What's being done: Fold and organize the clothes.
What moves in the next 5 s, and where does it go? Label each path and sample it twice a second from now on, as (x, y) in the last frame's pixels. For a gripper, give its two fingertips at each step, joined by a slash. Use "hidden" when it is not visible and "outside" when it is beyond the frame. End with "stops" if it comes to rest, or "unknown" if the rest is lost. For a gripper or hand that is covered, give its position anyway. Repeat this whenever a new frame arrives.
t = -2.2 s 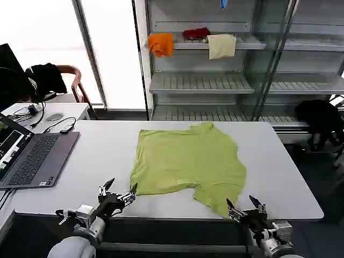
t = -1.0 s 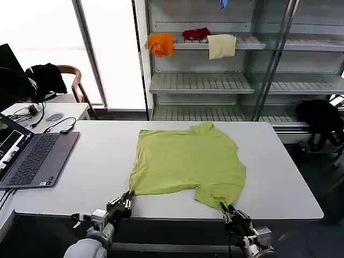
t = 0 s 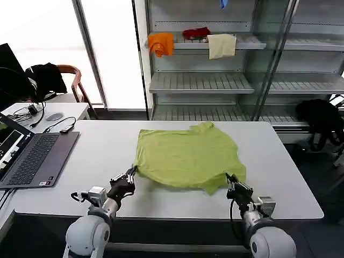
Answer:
green T-shirt: (190, 157) (188, 151) (187, 150) (187, 150) (187, 150) (188, 151) (190, 152) (186, 157) (176, 167) (172, 171) (168, 175)
robot's left gripper: (135, 166)/(135, 166) (133, 153)/(134, 153) (125, 153)/(141, 154) (123, 154)/(140, 155) (129, 162)/(146, 163) (138, 166)/(139, 166) (141, 167)/(141, 167) (136, 172)/(136, 172) (117, 186)/(117, 186) (98, 196)/(117, 200) (92, 184)/(112, 186)
robot's right gripper: (228, 167)/(228, 167) (223, 150)/(223, 150) (210, 143)/(227, 142) (216, 142)/(233, 142) (232, 159)/(249, 158) (242, 167)/(242, 167) (242, 167)/(242, 167) (239, 174)/(239, 174) (228, 189)/(228, 189) (212, 202)/(231, 198) (217, 179)/(237, 176)

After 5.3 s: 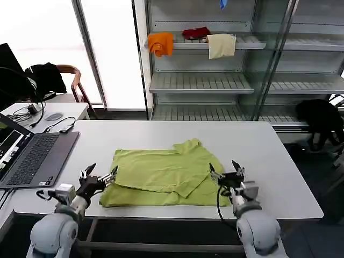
green T-shirt: (166, 177) (166, 177) (166, 177) (166, 177) (166, 177) (166, 177) (164, 176) (163, 181) (162, 186) stops
robot's left gripper: (96, 165)/(115, 167) (106, 145)/(123, 146) (112, 147)/(127, 148) (111, 150)/(124, 151) (119, 152)/(119, 152) (120, 151)/(120, 151) (118, 145)/(118, 145) (115, 155)/(115, 155) (111, 164)/(111, 164) (103, 168)/(119, 171) (99, 167)/(116, 170)
robot's right gripper: (210, 157)/(229, 154) (198, 138)/(214, 137) (194, 140)/(208, 138) (192, 142)/(207, 140) (195, 144)/(195, 144) (194, 141)/(194, 141) (187, 137)/(187, 137) (195, 151)/(195, 151) (200, 163)/(200, 163) (197, 172)/(214, 169) (213, 165)/(232, 162)

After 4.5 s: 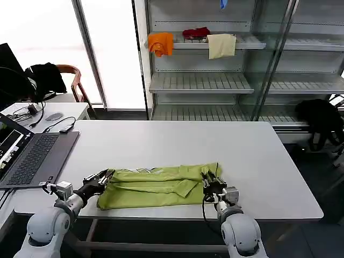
green T-shirt: (163, 187) (163, 187) (163, 187) (164, 187) (165, 187) (150, 184) (124, 180) (97, 176) (110, 178) (124, 180) (124, 180)
robot's left gripper: (103, 168)/(119, 171) (99, 167)/(116, 170) (99, 174)/(117, 173) (99, 179)/(115, 177) (112, 180)/(112, 180) (113, 179)/(113, 179) (92, 166)/(92, 166) (53, 150)/(53, 150) (91, 152)/(91, 152) (131, 162)/(131, 162) (140, 167)/(140, 167)
robot's right gripper: (197, 172)/(214, 169) (213, 165)/(232, 162) (224, 150)/(243, 148) (225, 147)/(244, 146) (225, 146)/(245, 145) (226, 146)/(246, 145) (231, 148)/(250, 147) (232, 153)/(251, 152) (235, 156)/(254, 156) (235, 158)/(254, 158) (235, 160)/(254, 159)

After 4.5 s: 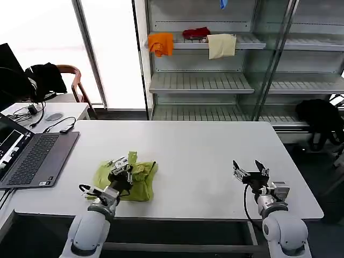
green T-shirt: (124, 180) (124, 180) (125, 180) (125, 181) (125, 181) (125, 181) (124, 180) (124, 180) (111, 175) (75, 163) (82, 168)
robot's left gripper: (131, 162)/(131, 162) (140, 167)/(140, 167) (144, 166)/(161, 173) (135, 161)/(154, 167) (90, 165)/(109, 166) (95, 170)/(112, 170) (106, 174)/(108, 174) (110, 175)/(110, 175) (96, 167)/(97, 167) (55, 148)/(55, 148) (76, 148)/(77, 149)
robot's right gripper: (235, 158)/(254, 158) (235, 160)/(254, 159) (233, 159)/(252, 159) (230, 159)/(249, 159) (223, 160)/(241, 159) (223, 162)/(241, 160) (221, 162)/(240, 160) (222, 162)/(241, 160) (224, 162)/(242, 160) (222, 164)/(240, 162) (232, 171)/(250, 170)

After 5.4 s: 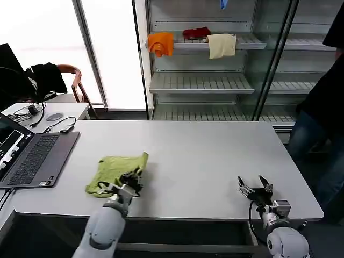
green T-shirt: (117, 175) (154, 167) (166, 170) (166, 170) (166, 170) (166, 170) (166, 170) (166, 170) (169, 170) (176, 173) (177, 174)
robot's left gripper: (134, 168)/(135, 168) (164, 154)/(180, 163) (173, 142)/(191, 148) (133, 135)/(151, 138) (103, 139)/(122, 141) (93, 140)/(113, 142) (88, 143)/(108, 144) (86, 145)/(107, 147) (87, 148)/(107, 150) (87, 151)/(107, 152) (87, 153)/(107, 154)
robot's right gripper: (240, 175)/(258, 174) (234, 168)/(252, 167) (219, 167)/(237, 166) (189, 173)/(205, 172) (188, 178)/(188, 178) (196, 178)/(196, 178) (187, 177)/(203, 176) (190, 179)/(190, 179) (194, 175)/(194, 175) (193, 182)/(210, 181) (209, 175)/(228, 171)

